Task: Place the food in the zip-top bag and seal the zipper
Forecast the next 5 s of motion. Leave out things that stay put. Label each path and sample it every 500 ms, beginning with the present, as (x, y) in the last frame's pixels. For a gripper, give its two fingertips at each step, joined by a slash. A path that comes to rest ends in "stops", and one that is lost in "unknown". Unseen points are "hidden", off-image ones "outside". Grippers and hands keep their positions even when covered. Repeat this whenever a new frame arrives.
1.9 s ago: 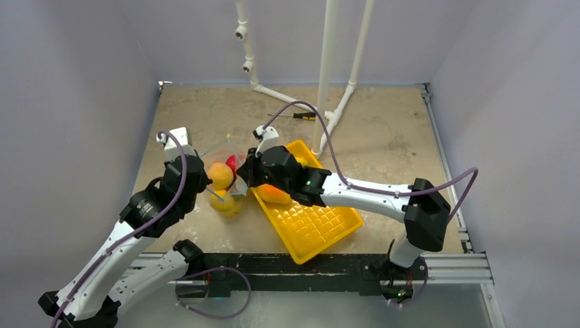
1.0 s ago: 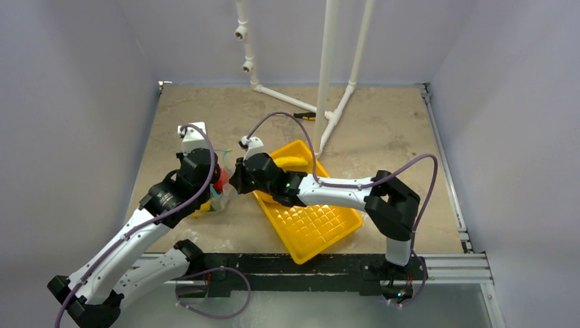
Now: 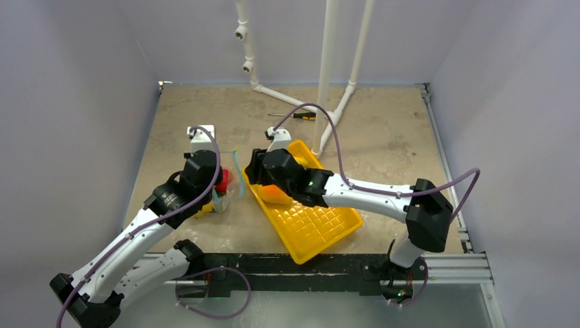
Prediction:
orange mango: (274, 193) (274, 193) (274, 193) (274, 193) (279, 197) (280, 191) (280, 183) (261, 173) (236, 168) (230, 173) (226, 176)
robot's right gripper: (247, 169)/(260, 167) (270, 181)/(291, 179) (267, 186)/(290, 182) (267, 192)/(288, 187) (266, 201)/(286, 195) (271, 200)/(286, 196) (270, 191)/(285, 188) (257, 185)/(272, 180) (233, 180)/(248, 173) (222, 188)/(236, 180) (216, 187)/(231, 179)

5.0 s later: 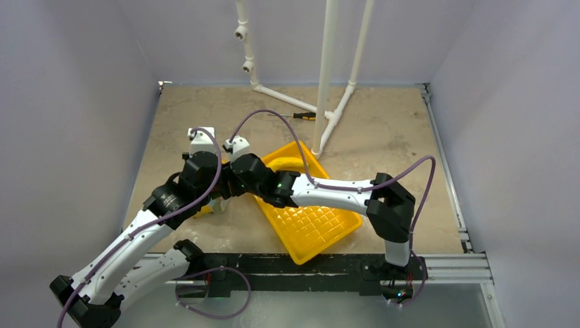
clear zip-top bag: (216, 186) (216, 186) (217, 186) (217, 186) (217, 186) (218, 186) (222, 184) (225, 183) stops
orange mango: (226, 176) (228, 181) (228, 183) (228, 183) (228, 183) (229, 184) (234, 187) (238, 189) stops
robot's right gripper: (216, 187)/(231, 179) (215, 188)/(237, 177) (223, 178)/(245, 170) (239, 177)/(255, 174) (240, 177)/(252, 175) (242, 181)/(243, 181) (246, 171)/(246, 171) (247, 174)/(253, 174) (256, 168)/(274, 168) (272, 149)/(290, 154) (275, 154)/(291, 162)

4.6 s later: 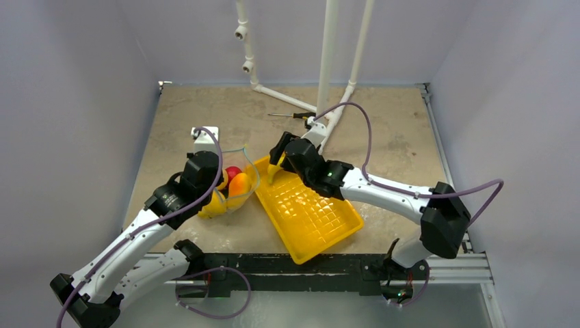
yellow banana bunch: (288, 167) (288, 166) (288, 166) (287, 166) (286, 165) (289, 166) (291, 163) (293, 149) (279, 143) (258, 150) (239, 160)
robot's right gripper: (272, 151)/(291, 156) (274, 156)/(290, 164) (276, 156)/(290, 167) (275, 153)/(288, 164) (279, 154)/(290, 164) (281, 156)/(285, 160) (284, 157)/(289, 161) (284, 150)/(290, 152) (273, 147)/(278, 146) (249, 157)/(253, 155) (230, 172)/(235, 170)

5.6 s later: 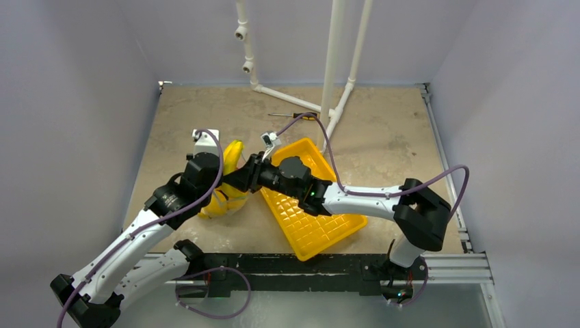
yellow banana bunch: (232, 169) (235, 177) (238, 186) (236, 191) (233, 196) (230, 197) (233, 189) (233, 188) stops
robot's right gripper: (223, 179)/(227, 177) (223, 183)/(227, 181) (230, 193)/(234, 191) (229, 197)/(234, 196) (225, 206)/(229, 203) (219, 207)/(224, 205) (225, 191)/(234, 192) (229, 171)/(243, 173) (252, 184)/(265, 186) (250, 193)/(262, 195) (250, 193)/(250, 193)

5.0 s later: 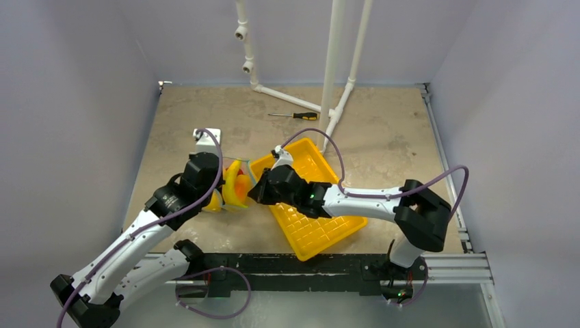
clear zip-top bag: (228, 187) (230, 186) (231, 186) (231, 190) (230, 194) (232, 198) (238, 201) (240, 204) (241, 208) (242, 212) (243, 216)
orange mango: (241, 188) (240, 193) (238, 197) (236, 199) (235, 202) hidden (258, 206) hidden hidden hidden hidden
yellow banana bunch: (232, 185) (232, 185) (233, 186) (232, 191) (233, 195) (243, 201) (252, 203) (254, 207) (256, 210) (257, 215) (257, 218)
red apple: (234, 176) hidden hidden hidden hidden (243, 185) hidden hidden hidden hidden hidden
round orange peach: hidden hidden hidden hidden hidden hidden (227, 194) (228, 196) (230, 198) (233, 200) (238, 203)
yellow bell pepper: (213, 199) (218, 203) (222, 206) (218, 207) (215, 207) (215, 208) (219, 214) (220, 217) (220, 219) stops
robot's left gripper: (214, 162)/(215, 163) (209, 159)/(210, 159) (229, 170)/(230, 171) (236, 175)/(237, 175) (242, 175)/(242, 175) (244, 176)/(244, 176) (245, 176)/(246, 176) (247, 178)/(248, 178) (251, 182)/(252, 183) (255, 186)/(255, 187) (258, 189)/(258, 189)
robot's right gripper: (249, 193)/(249, 193) (243, 175)/(243, 175) (237, 182)/(237, 182) (236, 187)/(236, 187) (241, 193)/(244, 193) (252, 190)/(262, 187) (259, 178)/(270, 168) (265, 183)/(274, 165) (283, 187)/(285, 168) (284, 199)/(284, 181) (285, 202)/(284, 188)

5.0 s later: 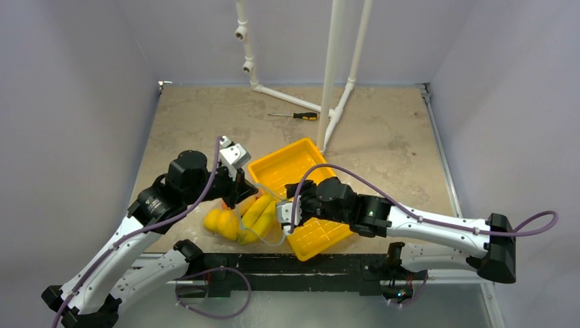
clear zip-top bag: (243, 216) (243, 218) (244, 223) (262, 237) (258, 240) (249, 222) (248, 218) (247, 224) (247, 229) (252, 231) (256, 226)
orange mango: hidden (261, 230) (261, 236) (277, 246) (275, 244) (265, 221) (262, 220) (260, 230) (258, 238) (265, 239) (272, 230)
yellow banana bunch: (257, 218) (256, 221) (254, 225) (264, 239) (260, 241) (248, 222) (246, 219) (246, 224) (245, 229) (251, 231) (257, 226)
red apple: hidden hidden hidden hidden hidden hidden (279, 203) (281, 213) (281, 222) (285, 221) hidden
round orange peach: (237, 203) (243, 206) (243, 211) (252, 227) (251, 233) hidden hidden hidden hidden hidden hidden
yellow bell pepper: (221, 223) (222, 224) (224, 230) (247, 255) (254, 262) hidden hidden hidden hidden hidden hidden
robot's left gripper: (257, 189)/(258, 190) (257, 190)/(257, 191) (251, 193)/(252, 194) (245, 184)/(253, 194) (248, 179)/(258, 200) (244, 177)/(256, 198) (240, 170)/(253, 191) (251, 180)/(258, 202) (261, 187)/(265, 208) stops
robot's right gripper: (285, 202)/(284, 187) (279, 200)/(279, 200) (275, 203)/(275, 203) (276, 203)/(276, 203) (266, 209)/(266, 209) (255, 187)/(255, 187) (254, 187)/(254, 187) (256, 197)/(256, 197) (259, 199)/(259, 199) (265, 200)/(265, 200) (268, 195)/(268, 195)

